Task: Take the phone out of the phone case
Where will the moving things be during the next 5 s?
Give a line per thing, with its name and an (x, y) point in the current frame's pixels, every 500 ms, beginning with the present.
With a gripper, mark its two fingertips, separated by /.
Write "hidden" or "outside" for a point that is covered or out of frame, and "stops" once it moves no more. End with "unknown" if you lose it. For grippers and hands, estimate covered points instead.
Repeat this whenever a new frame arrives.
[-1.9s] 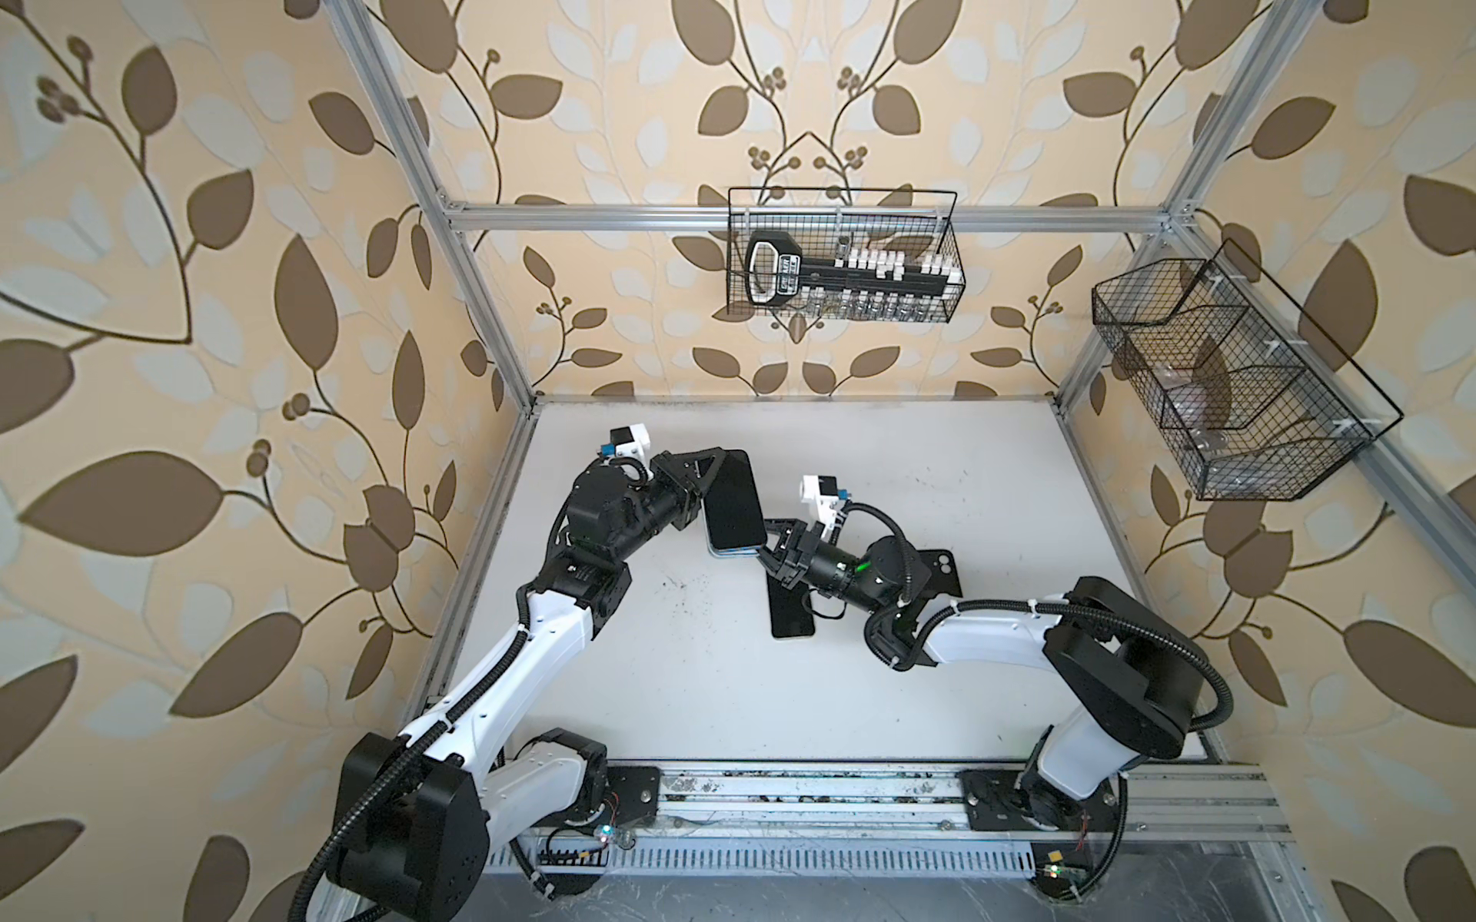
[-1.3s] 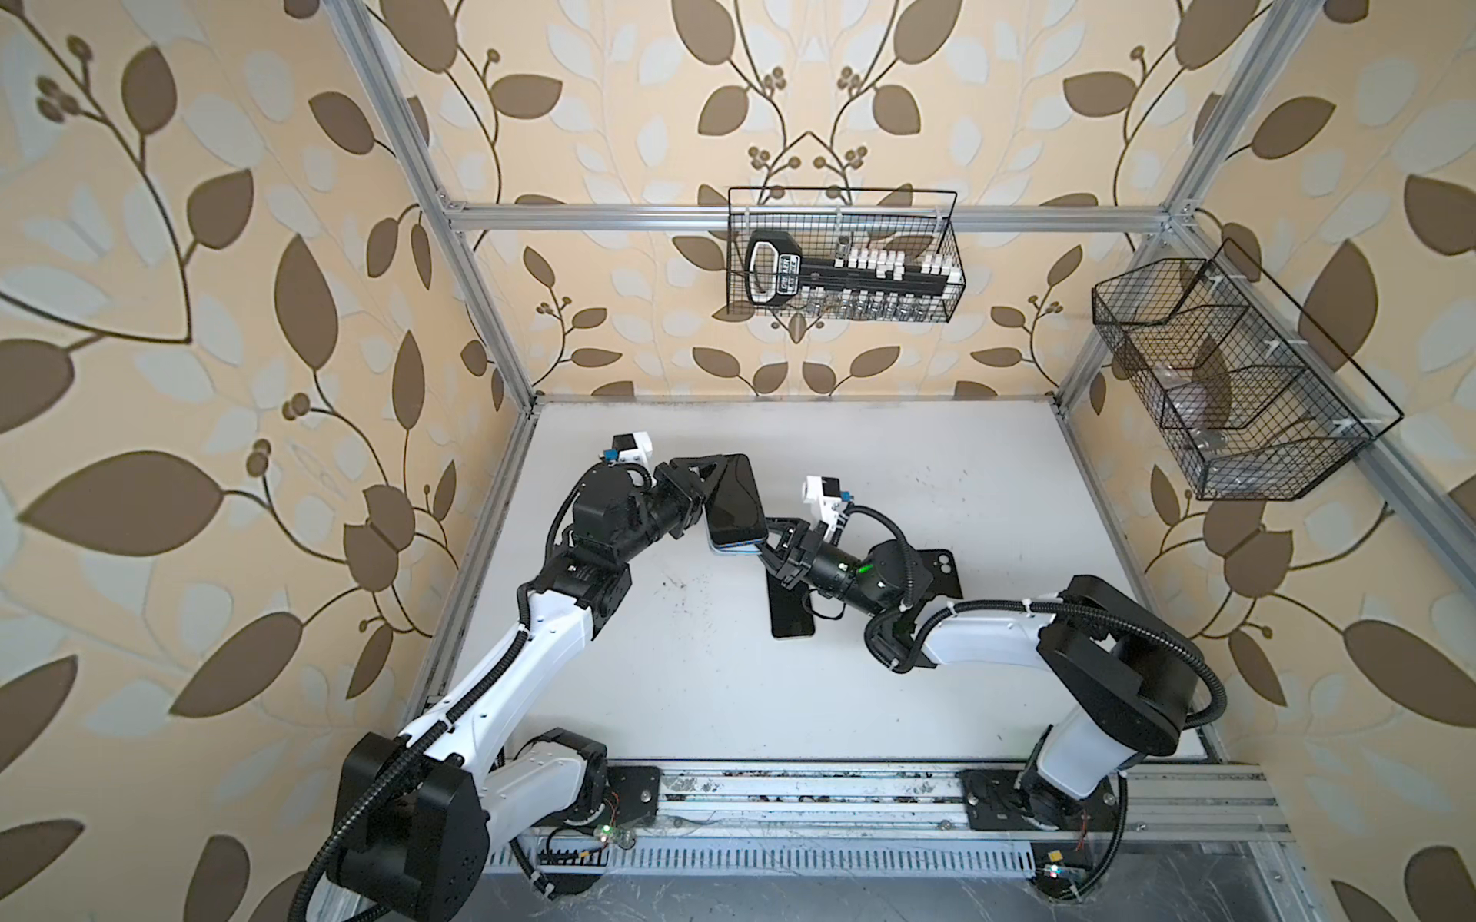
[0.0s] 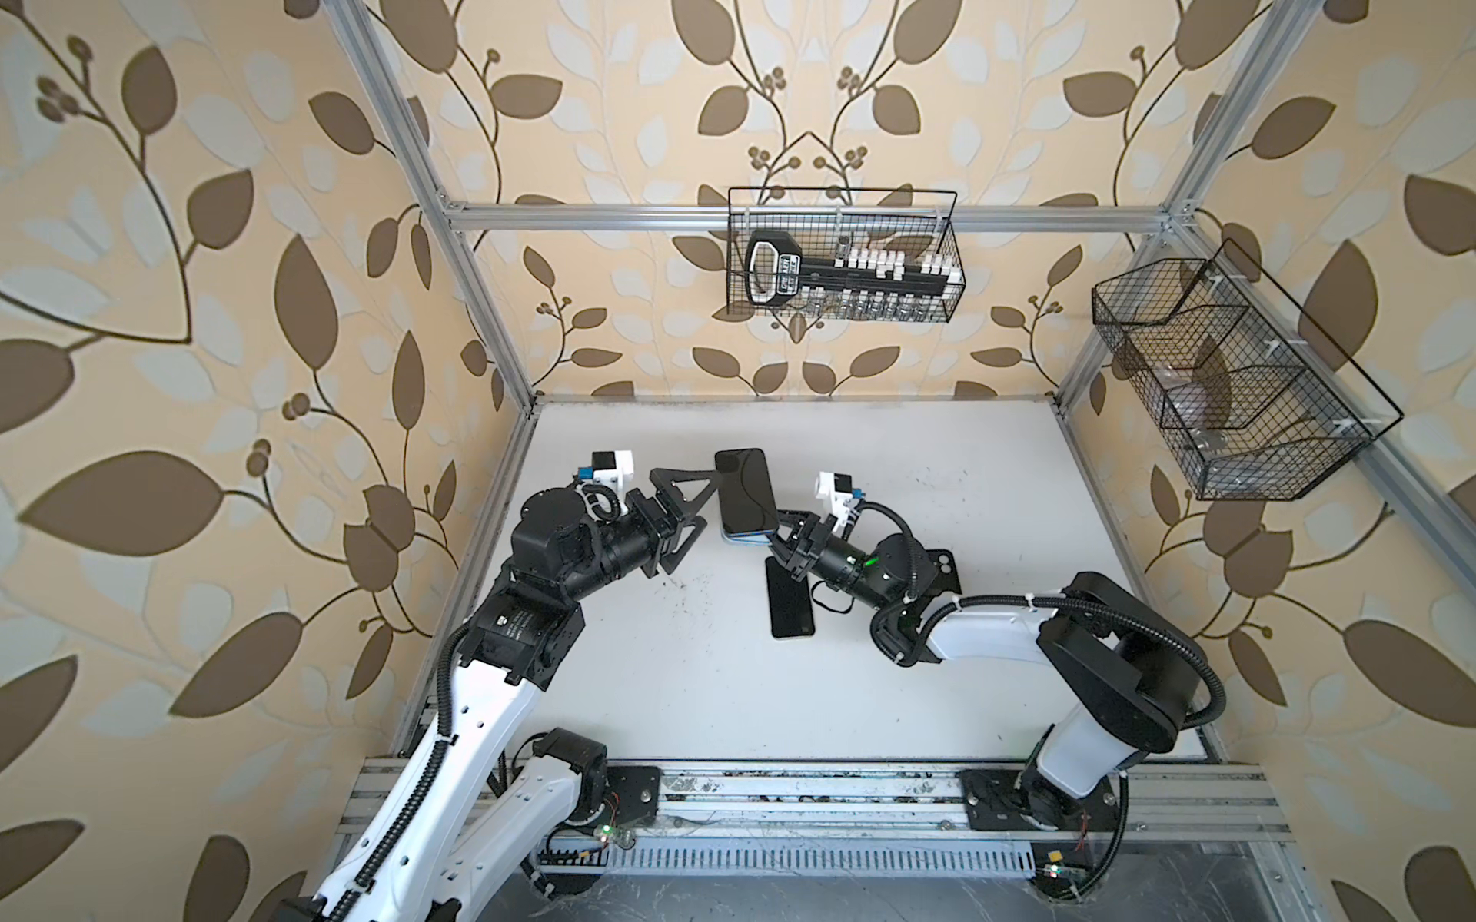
left gripper: (720, 475)/(706, 523) (728, 480)/(718, 531) (734, 482)/(724, 532) (736, 487)/(727, 531) (736, 496)/(728, 530) stops
right gripper: (768, 537)/(777, 512) (764, 534)/(773, 511) (757, 526)/(768, 503) (752, 522)/(764, 500) (748, 524)/(761, 504) (744, 526)/(759, 507) (741, 528)/(757, 509) (742, 533)/(756, 512) (741, 535)/(756, 513) (733, 530)/(746, 523) (725, 524)/(737, 526)

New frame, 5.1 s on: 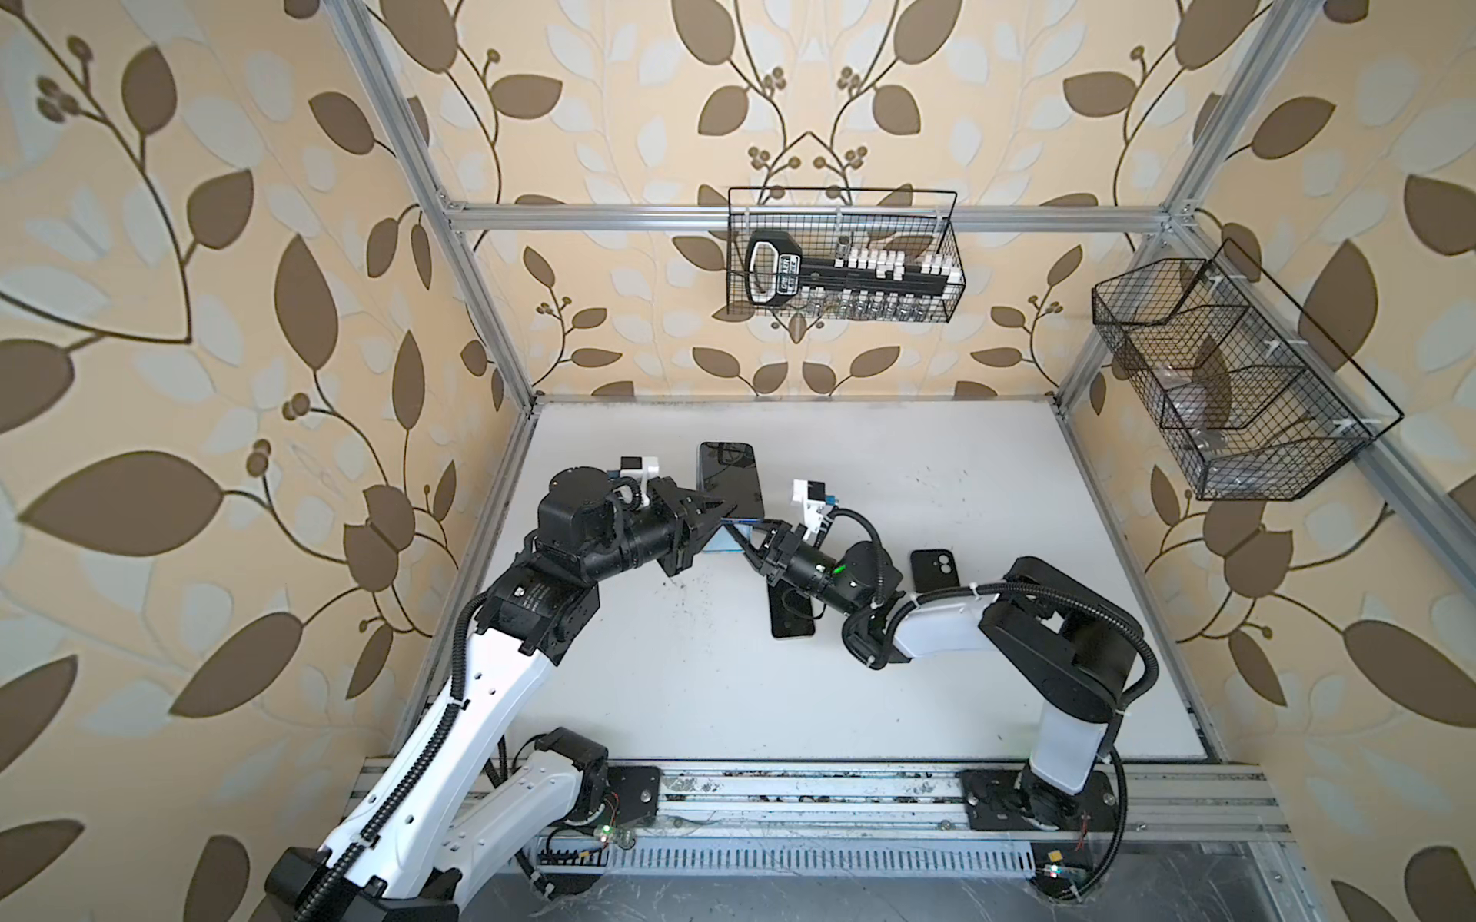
light blue phone case: (731, 500) (733, 498) (732, 502) (759, 496) (837, 500) (856, 551) (870, 595) (867, 591) (864, 586) stops
right gripper: (724, 523)/(736, 526) (730, 520)/(737, 526) (737, 522)/(743, 529) (761, 514)/(766, 521) (839, 519)/(842, 528) (859, 566)/(863, 576) (874, 606)/(879, 615) (870, 604)/(875, 613) (866, 599)/(870, 608) (857, 584)/(864, 593) (862, 569)/(877, 569)

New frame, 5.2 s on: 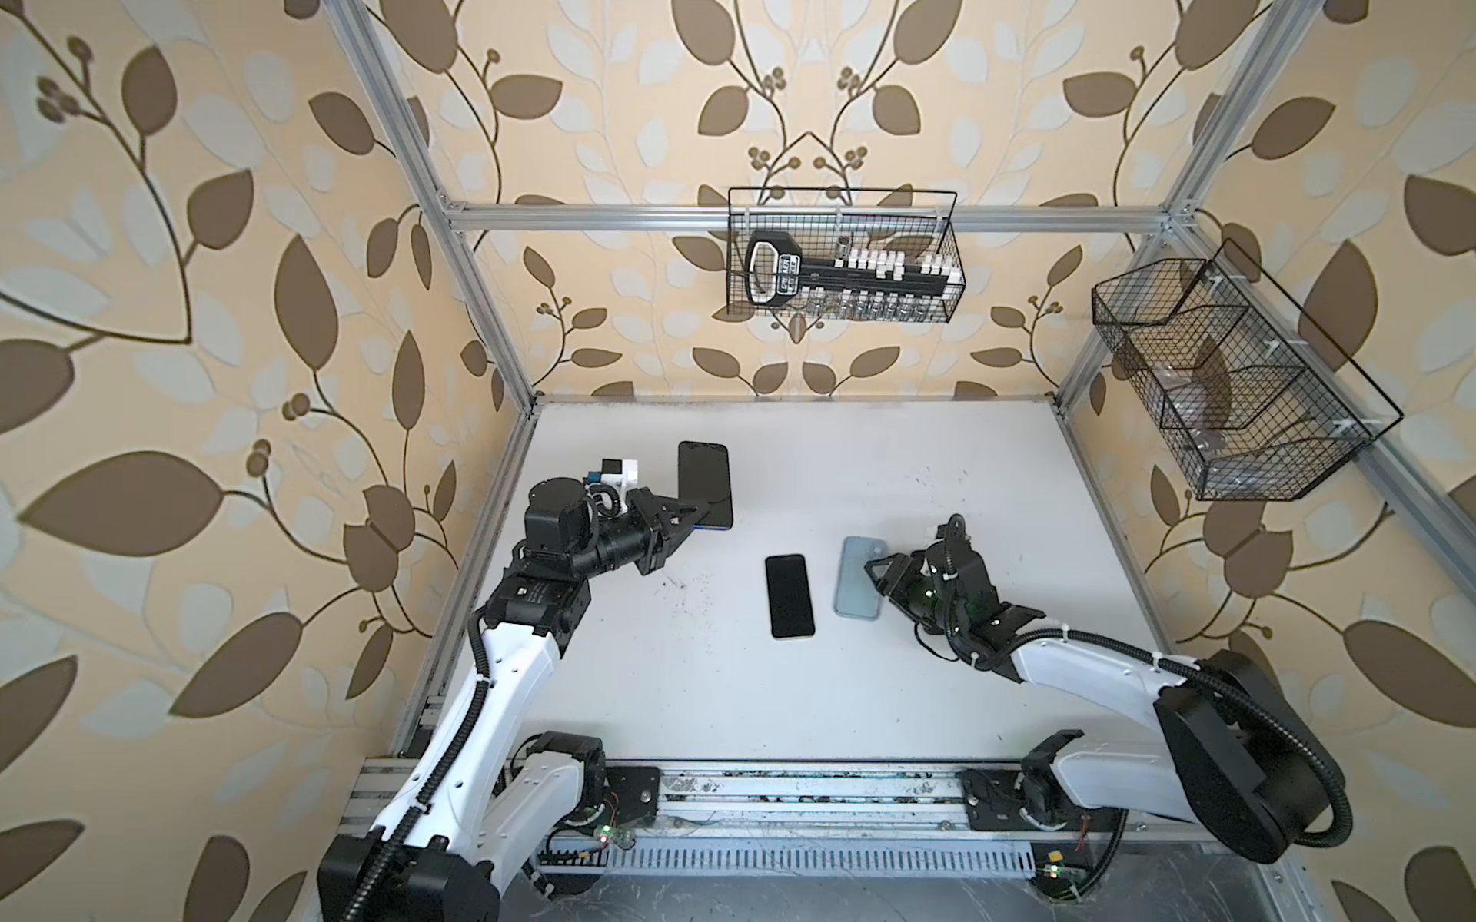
black smartphone: (706, 484) (706, 493) (704, 528) (699, 552) (700, 563) (699, 567) (703, 573) (715, 581) stops
left gripper: (708, 505)/(701, 516) (708, 513)/(701, 525) (704, 548)/(697, 560) (699, 570)/(692, 582) (703, 582)/(697, 592) (703, 585)/(697, 594) (704, 591)/(697, 601) (711, 597)/(704, 609) stops

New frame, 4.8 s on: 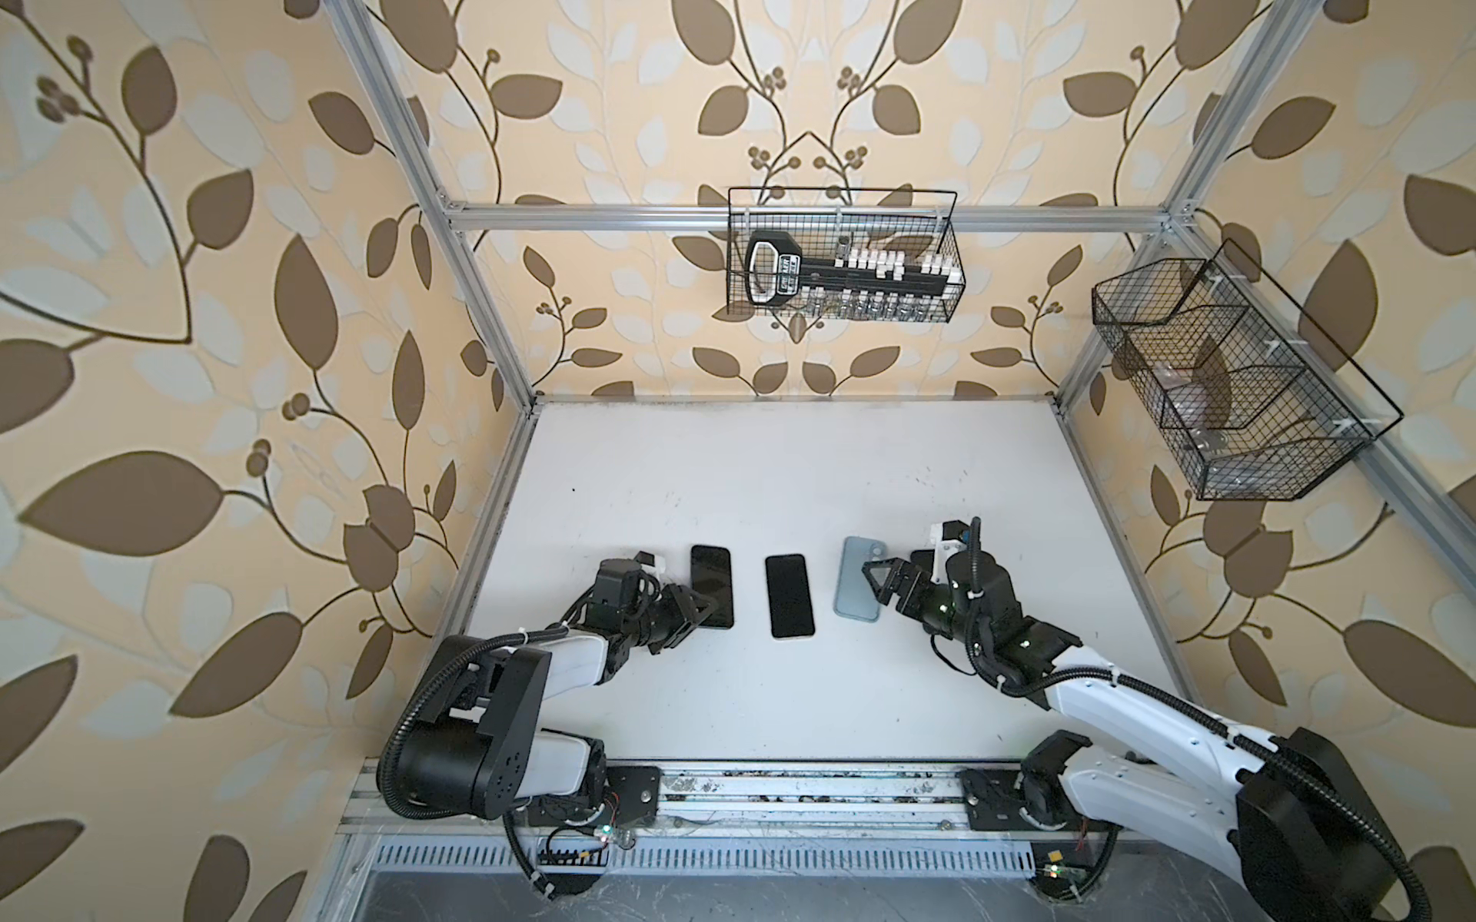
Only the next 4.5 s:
left gripper: (713, 602)/(703, 611) (714, 603)/(700, 611) (715, 575)/(690, 568) (675, 503)/(651, 486) (629, 492)/(611, 479) (610, 514)/(593, 510) (622, 529)/(605, 530) (633, 538)/(617, 540) (640, 537)/(625, 538) (645, 534)/(631, 535)
right gripper: (863, 565)/(890, 558) (863, 565)/(890, 558) (878, 557)/(906, 552) (904, 530)/(933, 529) (925, 510)/(953, 511) (946, 513)/(966, 520) (958, 533)/(970, 550) stops

